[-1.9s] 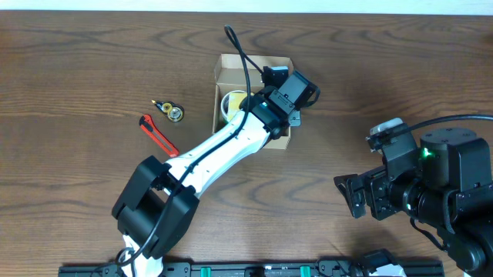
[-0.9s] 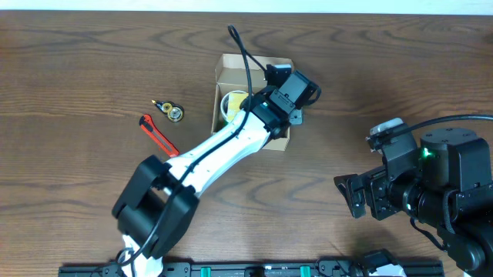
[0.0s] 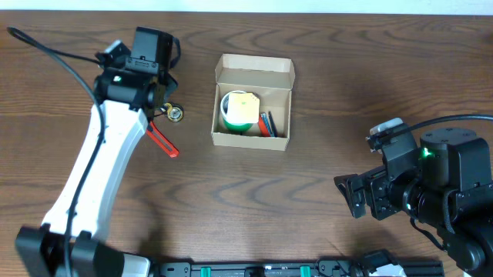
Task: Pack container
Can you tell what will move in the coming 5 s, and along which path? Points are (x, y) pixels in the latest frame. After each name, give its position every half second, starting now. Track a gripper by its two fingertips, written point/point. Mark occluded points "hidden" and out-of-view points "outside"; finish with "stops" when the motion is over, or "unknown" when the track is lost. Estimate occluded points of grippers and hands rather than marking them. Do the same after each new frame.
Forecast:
black and yellow correction tape dispenser: (169, 110) (169, 110) (169, 110) (169, 110) (170, 107) (171, 103) (172, 100) hidden hidden hidden hidden
robot's left gripper: (136, 101)/(158, 82) (159, 117)/(176, 96) (161, 118)/(177, 96) (163, 120)/(178, 99) (168, 119)/(180, 102) (170, 116)/(178, 105) (168, 105)/(178, 95) (230, 83)/(246, 81) (275, 109)/(290, 114) (274, 108)/(287, 113) (264, 97)/(287, 104)

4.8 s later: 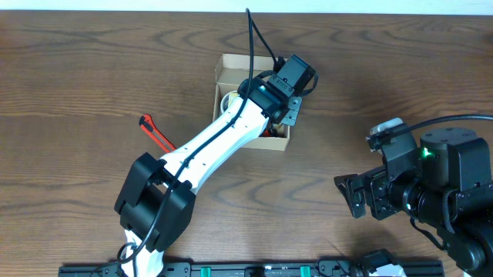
red utility knife: (159, 135) (159, 135) (159, 135) (159, 135) (159, 135) (158, 137) (168, 128) (221, 95) (266, 121) hidden hidden
robot's left gripper: (270, 102)/(289, 108) (237, 92)/(263, 96) (128, 107)/(152, 93) (142, 141)/(162, 128) (150, 147)/(169, 136) (156, 143)/(166, 137) (159, 140)/(163, 138) (218, 105)/(221, 109) (253, 119)/(253, 124) (251, 117)/(251, 122) (251, 106)/(253, 127)

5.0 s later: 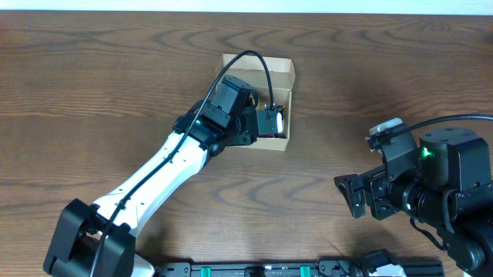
cardboard box with hinged lid: (253, 102) (253, 102) (253, 102) (253, 102) (253, 102) (253, 102) (253, 101) (250, 95) (246, 92) (248, 109) (249, 116)
robot's left gripper: (251, 106)/(253, 127) (222, 95)/(223, 96) (179, 89)/(180, 89) (204, 64)/(205, 64) (214, 76)/(214, 76) (216, 72)/(216, 72) (218, 73)/(219, 72) (222, 61)/(223, 61) (218, 53)/(219, 52) (215, 49)/(215, 49) (208, 82)/(209, 82)
robot's right gripper: (337, 180)/(382, 161) (337, 180)/(382, 161) (337, 180)/(382, 161) (333, 170)/(378, 151) (326, 114)/(349, 104) (309, 89)/(309, 89) (291, 81)/(291, 81) (283, 71)/(283, 71) (280, 59)/(280, 59) (278, 66)/(278, 66) (272, 82)/(272, 82)

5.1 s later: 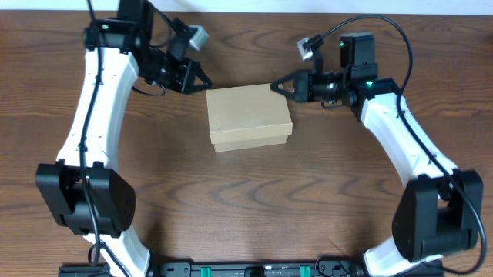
robot's left gripper: (210, 86)/(211, 86) (225, 125)/(225, 125) (224, 133)/(224, 134) (202, 117)/(202, 118) (165, 116)/(203, 144) (164, 116)/(202, 143) (103, 149)/(154, 159) (124, 167)/(163, 167) (132, 171)/(169, 170) stops
robot's right gripper: (272, 88)/(272, 88) (279, 120)/(279, 120) (281, 125)/(281, 125) (312, 98)/(312, 98) (322, 140)/(364, 121) (322, 148)/(364, 130) (322, 148)/(364, 130) (322, 149)/(364, 131) (322, 149)/(364, 131) (322, 149)/(364, 131) (323, 153)/(365, 135)

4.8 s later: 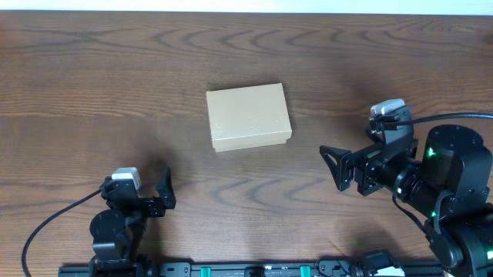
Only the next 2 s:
robot's right gripper: (322, 149)/(364, 131) (319, 177)/(358, 151) (302, 203)/(334, 175) (295, 199)/(326, 174) (296, 198)/(326, 174)

